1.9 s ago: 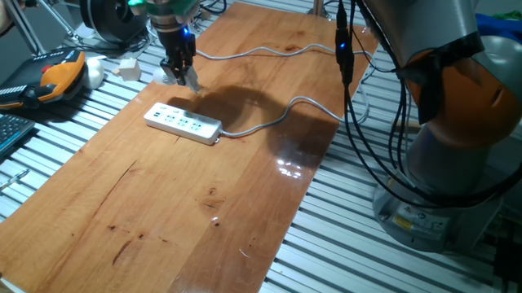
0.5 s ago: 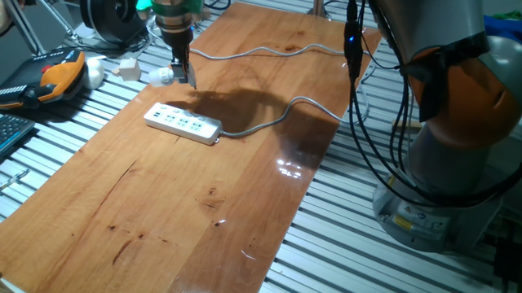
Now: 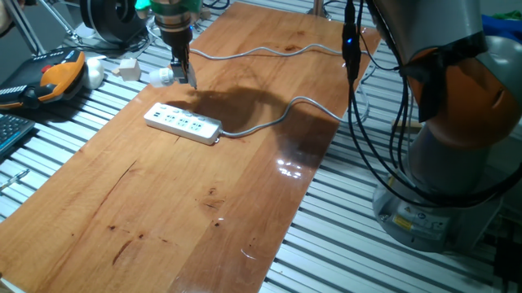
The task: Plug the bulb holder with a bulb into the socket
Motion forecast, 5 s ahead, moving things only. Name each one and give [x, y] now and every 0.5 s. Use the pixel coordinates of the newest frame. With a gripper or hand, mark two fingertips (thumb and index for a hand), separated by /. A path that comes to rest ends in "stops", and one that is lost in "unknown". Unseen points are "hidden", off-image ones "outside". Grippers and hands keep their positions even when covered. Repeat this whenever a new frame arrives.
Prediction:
white bulb holder with bulb: [173, 77] [173, 76] [174, 75] [175, 74] [177, 72] [179, 71] [180, 70] [182, 69] stops

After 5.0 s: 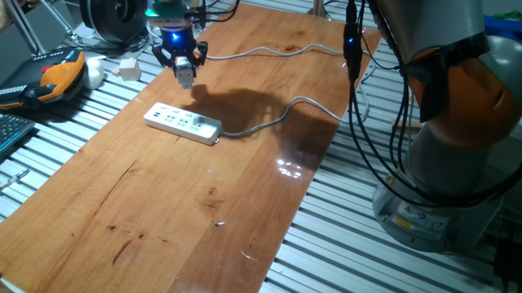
white bulb holder with bulb: [185, 68] [187, 68] [188, 67] [190, 67] [191, 68] [192, 68] [194, 68] [196, 68] stops
gripper: [177, 74]/[192, 74] [178, 73]/[193, 75] [179, 71]/[193, 75] [180, 71]/[192, 76] [180, 71]/[193, 76] [181, 72]/[194, 77] [182, 71]/[194, 77] [183, 70]/[193, 77] stops

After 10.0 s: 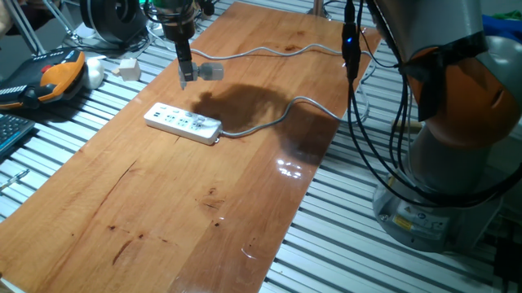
white bulb holder with bulb: [201, 72] [200, 69] [199, 65] [200, 59] [200, 52] stops
white power strip: [183, 124] [183, 124] [181, 123] [175, 119] [169, 115] [168, 126] [169, 131] [162, 129] [182, 120] stops
human hand: outside outside outside outside [149, 110]/[170, 123] [157, 116]/[174, 127] [163, 98]/[184, 99] [132, 105]/[147, 107] [145, 105]/[160, 108] [141, 106]/[154, 112] [136, 107]/[148, 116]
gripper: [187, 69]/[189, 78] [187, 68]/[187, 77] [185, 62]/[187, 71] [186, 60]/[191, 68] [188, 50]/[194, 58] stops

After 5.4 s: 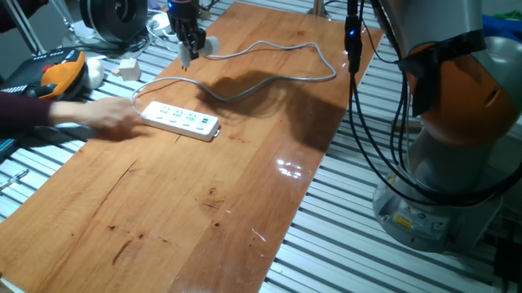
white bulb holder with bulb: [199, 50] [199, 52] [199, 54] [199, 56] [197, 61] [197, 61] [198, 57] [201, 52] stops
white power strip: [180, 121] [171, 130] [162, 140] [158, 143] [158, 143] [158, 143] [164, 139] [173, 131] [188, 114] stops
human hand: [132, 108]/[144, 120] outside outside outside outside outside outside [139, 118]/[157, 119] [123, 100]/[143, 102] outside outside
gripper: [185, 49]/[193, 57] [185, 56]/[194, 64] [186, 55]/[194, 63] [186, 57]/[195, 65] [184, 63]/[194, 69] [184, 61]/[194, 67] [185, 59]/[196, 65] [189, 53]/[200, 59] [187, 54]/[199, 59] stops

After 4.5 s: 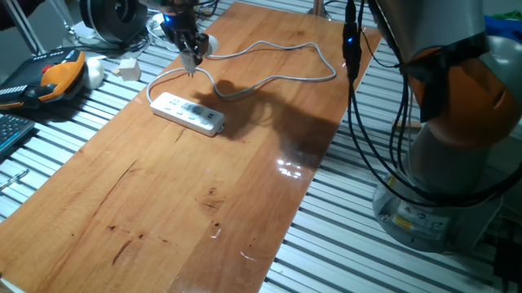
white bulb holder with bulb: [198, 51] [197, 51] [197, 56] [196, 59] [195, 63] [195, 68] stops
gripper: [186, 55]/[198, 61] [185, 55]/[196, 60] [185, 60]/[196, 66] [184, 64]/[196, 69] [184, 68]/[196, 74] [183, 73]/[194, 79] stops

